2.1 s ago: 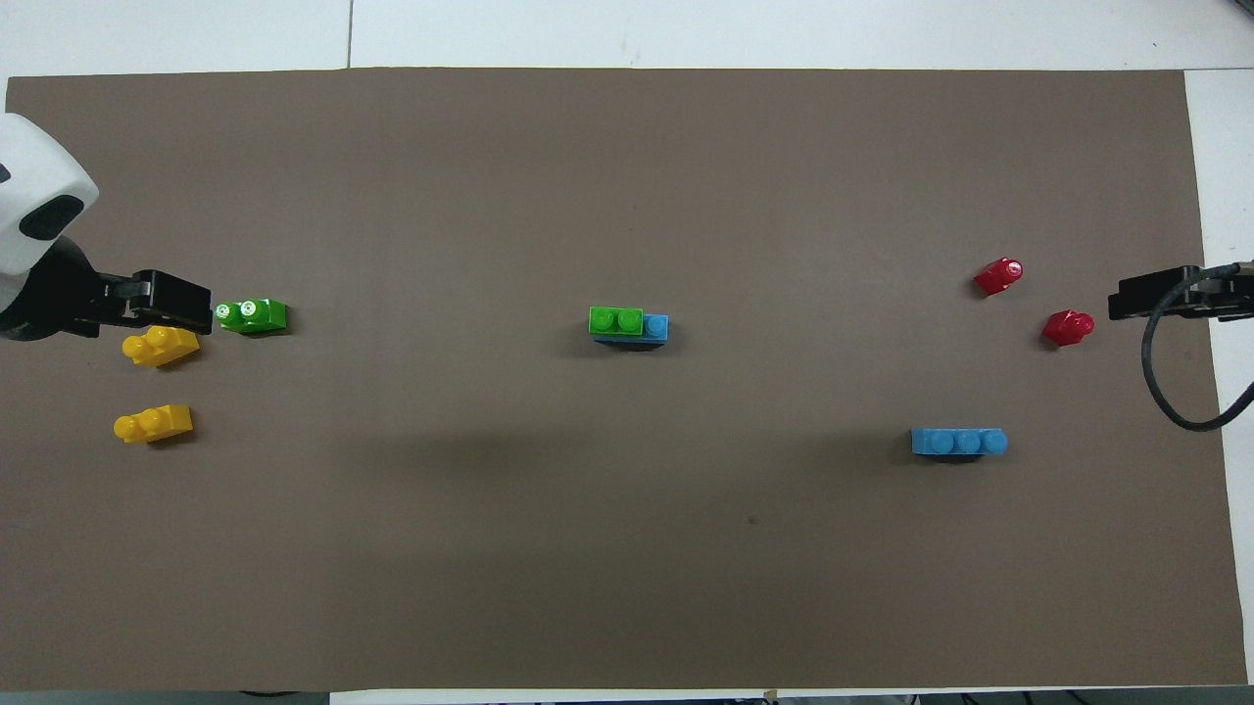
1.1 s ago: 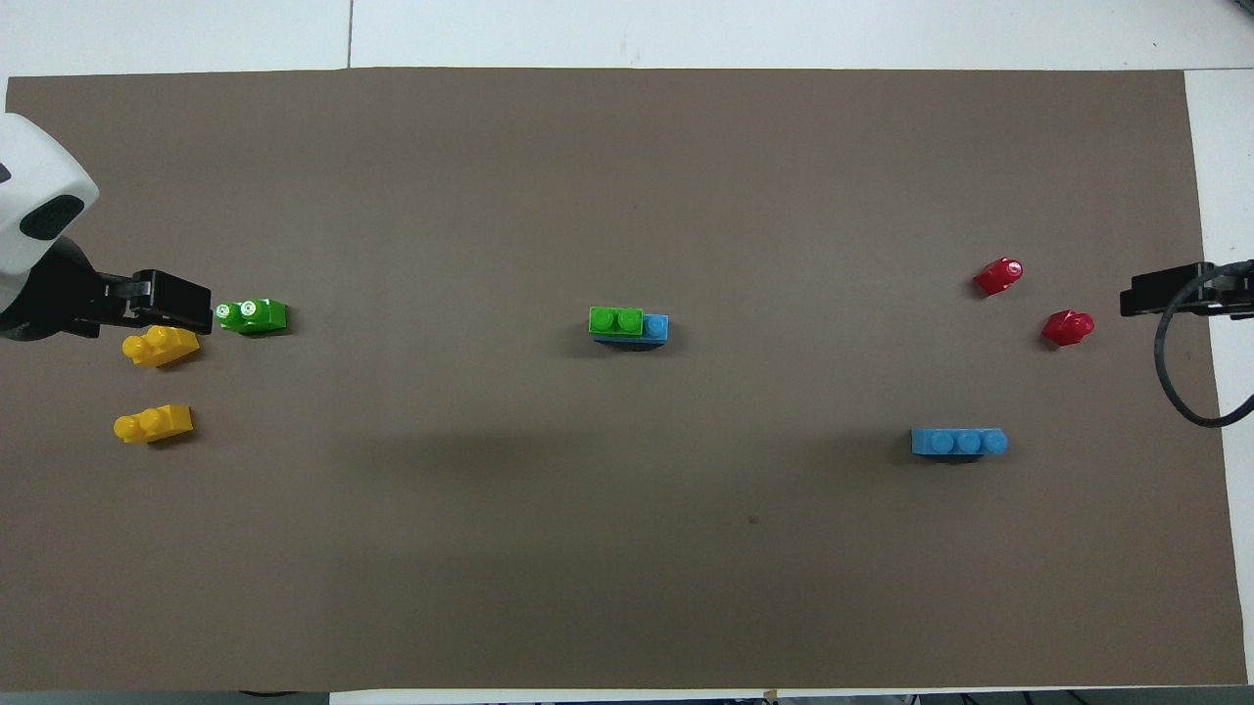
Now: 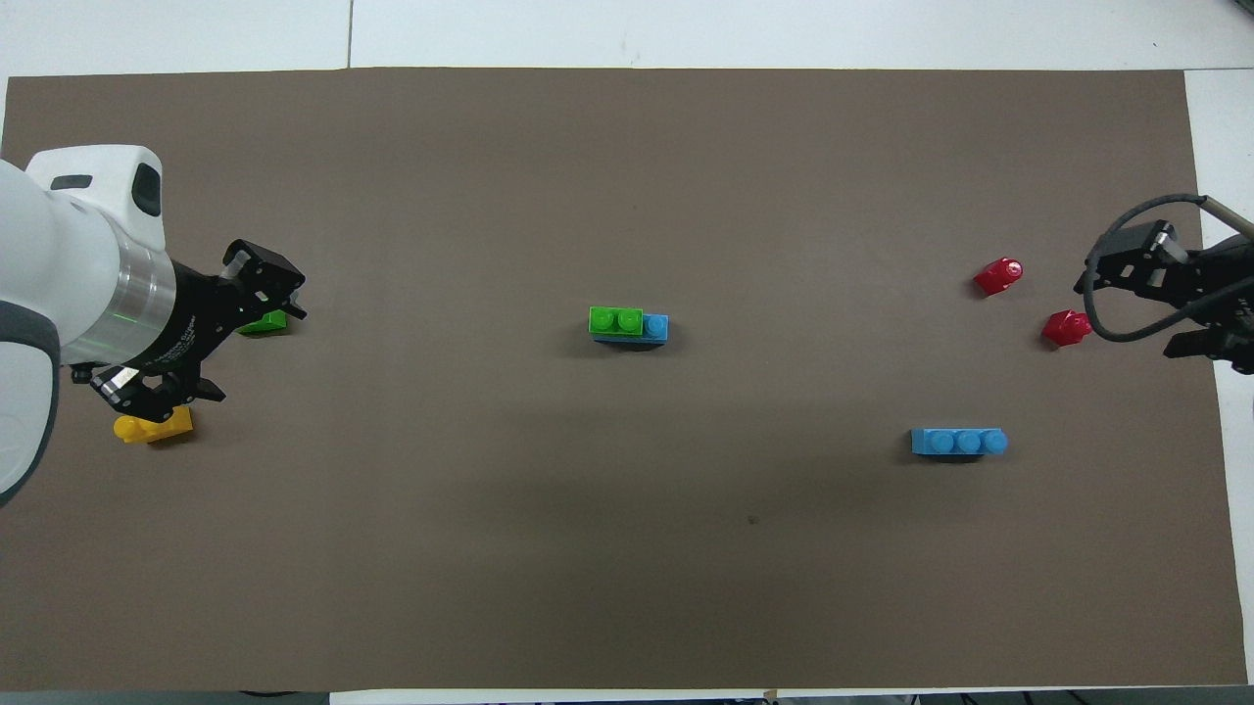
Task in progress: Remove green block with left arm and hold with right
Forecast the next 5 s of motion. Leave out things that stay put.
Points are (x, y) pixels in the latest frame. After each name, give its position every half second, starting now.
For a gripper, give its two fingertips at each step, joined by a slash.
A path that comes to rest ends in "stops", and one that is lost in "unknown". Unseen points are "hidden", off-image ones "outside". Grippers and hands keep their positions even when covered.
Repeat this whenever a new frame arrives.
robot's left gripper: (291, 311)/(215, 386) (323, 280)/(295, 380) (462, 304)/(465, 392) (548, 295)/(562, 373) (577, 287)/(591, 359) (578, 276)/(593, 348) (584, 276)/(599, 347) (583, 278)/(598, 348) (589, 284)/(603, 353) (591, 283)/(605, 352) (600, 291)/(613, 360)
robot's right gripper: (1172, 342)/(1086, 284) (1037, 374)/(995, 286) (927, 367)/(903, 280) (828, 359)/(810, 277) (784, 369)/(770, 291) (745, 370)/(735, 295) (707, 373)/(698, 300) (699, 373)/(690, 302) (676, 377)/(669, 309) stops

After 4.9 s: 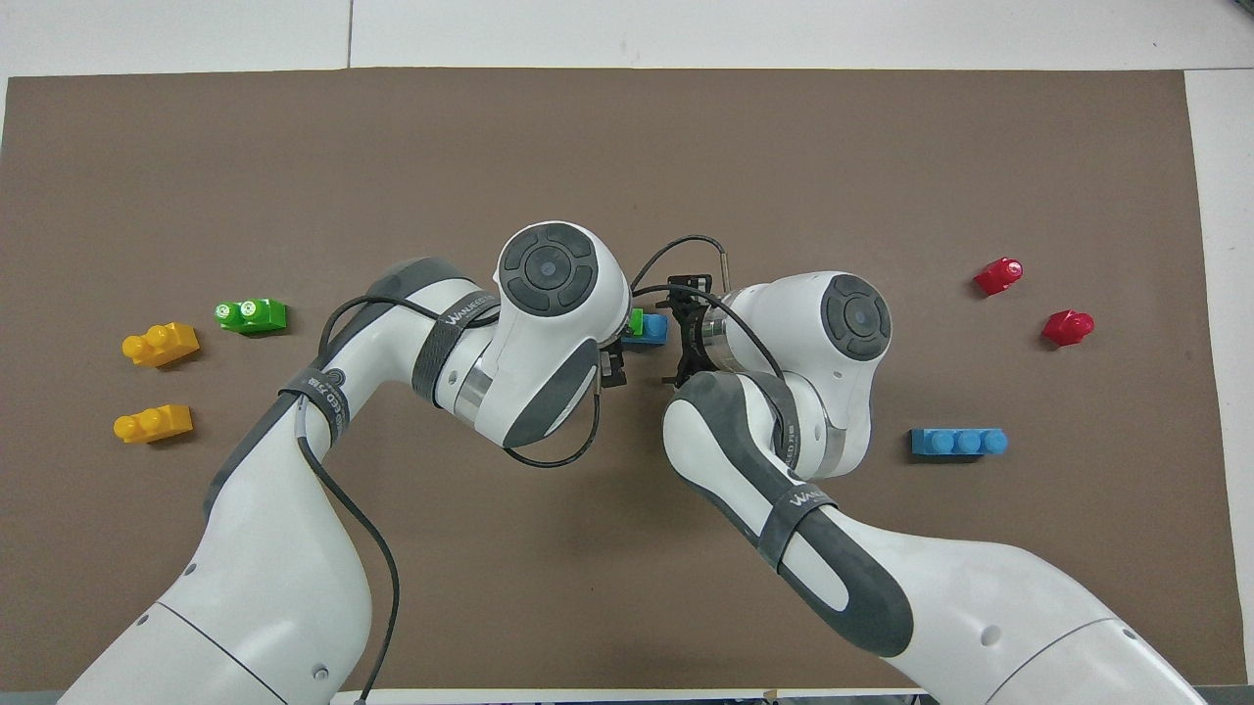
green block: (615, 321) (615, 329) (616, 338) (618, 336) (619, 333) (619, 333) (567, 315) (433, 360) (283, 409) (226, 437) (236, 431)
long blue block: (631, 329) (630, 334) (630, 340) (631, 338) (631, 335) (631, 335) (629, 333) (660, 308) (787, 276) (900, 302) (917, 323)
robot's left gripper: (600, 289)/(613, 358) (601, 294)/(613, 361) (602, 295)/(614, 358) (604, 302)/(613, 352) (605, 309)/(612, 347) (610, 318)/(614, 345) (561, 299)/(564, 328) (437, 347)/(429, 378) (262, 378)/(241, 405) (234, 422)/(205, 439) (252, 418)/(224, 425)
robot's right gripper: (668, 374)/(662, 307) (663, 367)/(658, 315) (663, 350)/(661, 325) (664, 349)/(662, 324) (666, 346)/(664, 321) (666, 345)/(665, 320) (665, 344)/(663, 319) (680, 321)/(679, 296) (829, 279)/(824, 252) (935, 313)/(930, 287) (947, 334)/(941, 308)

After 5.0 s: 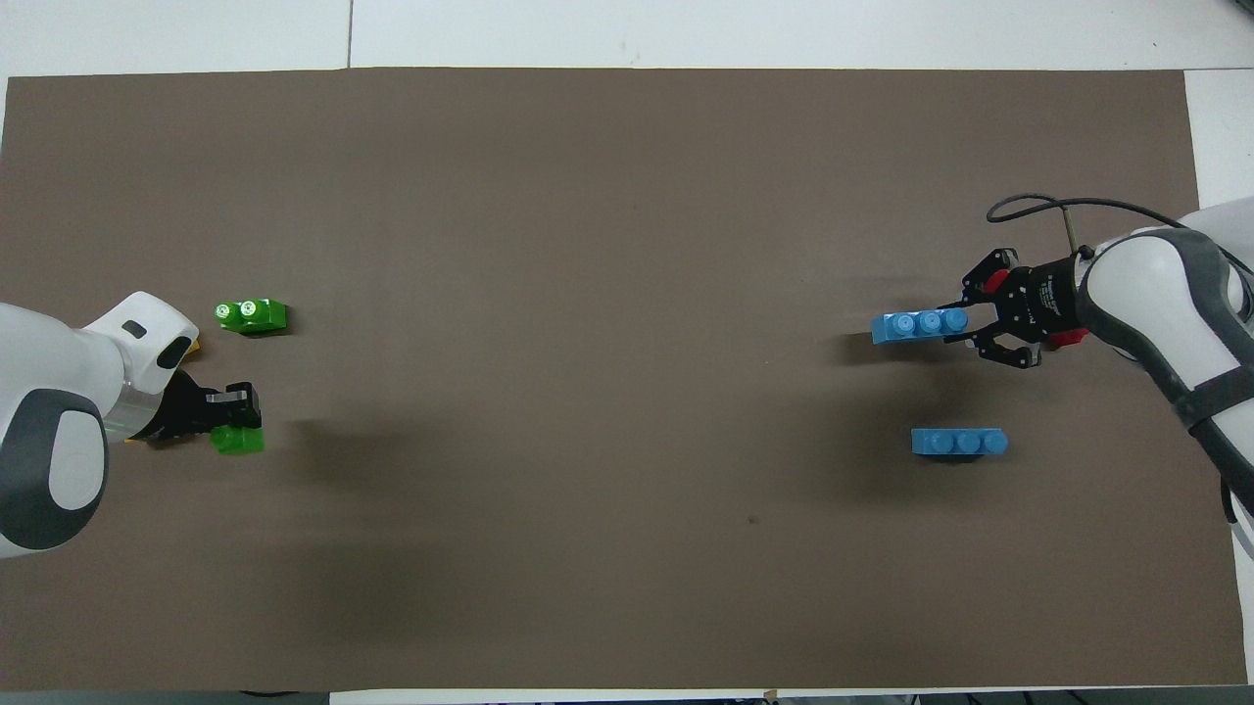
robot's left gripper: (251, 417)/(223, 424) (253, 422)/(227, 427) (266, 429)/(240, 434) (269, 425)/(239, 431) (276, 414)/(206, 429) (223, 397)/(142, 413) (158, 394)/(61, 409) (198, 372)/(97, 388) (196, 343)/(93, 359) (194, 313)/(90, 328) (186, 312)/(82, 329)
robot's right gripper: (947, 336)/(942, 310) (947, 343)/(942, 318) (961, 345)/(956, 320) (960, 350)/(956, 326) (958, 359)/(953, 321) (992, 343)/(980, 276) (1103, 309)/(1060, 236) (1190, 290)/(1106, 254) (1147, 286)/(1045, 277) (1173, 295)/(1067, 289) (1180, 295)/(1074, 289)

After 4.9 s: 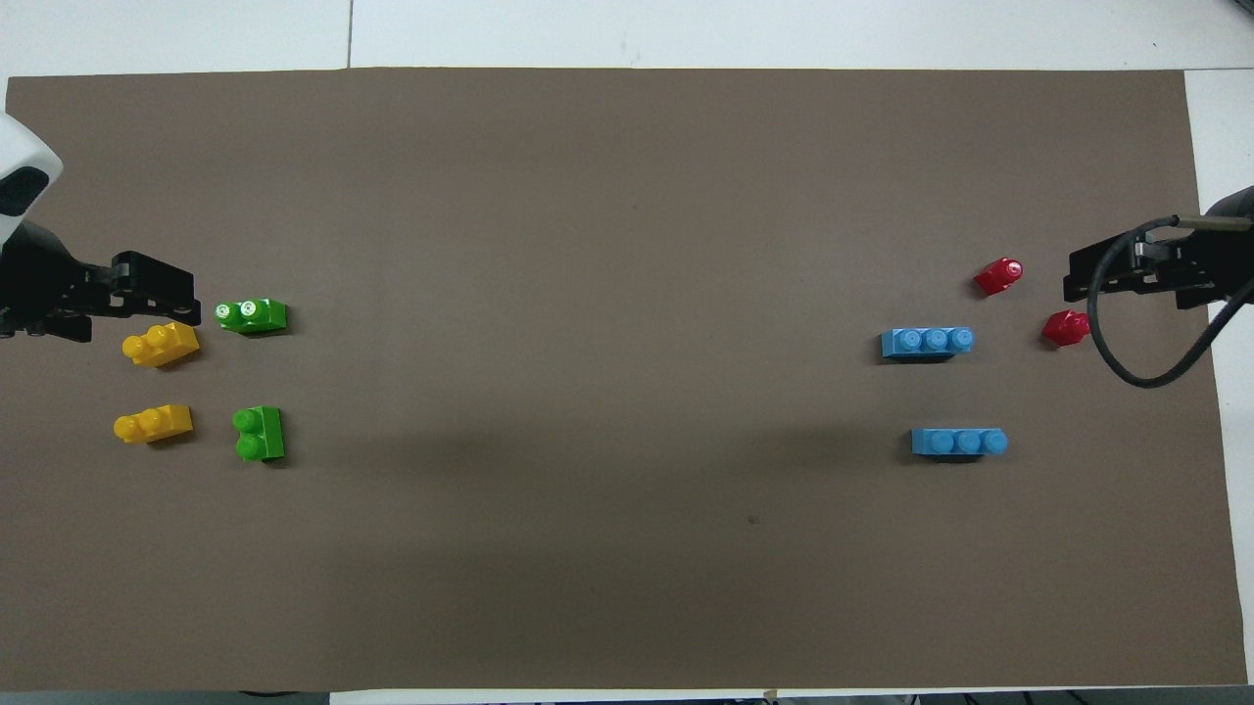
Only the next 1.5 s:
robot's left gripper: (188, 313)/(84, 329) (186, 312)/(82, 328) (186, 312)/(82, 328) (162, 308)/(53, 326)

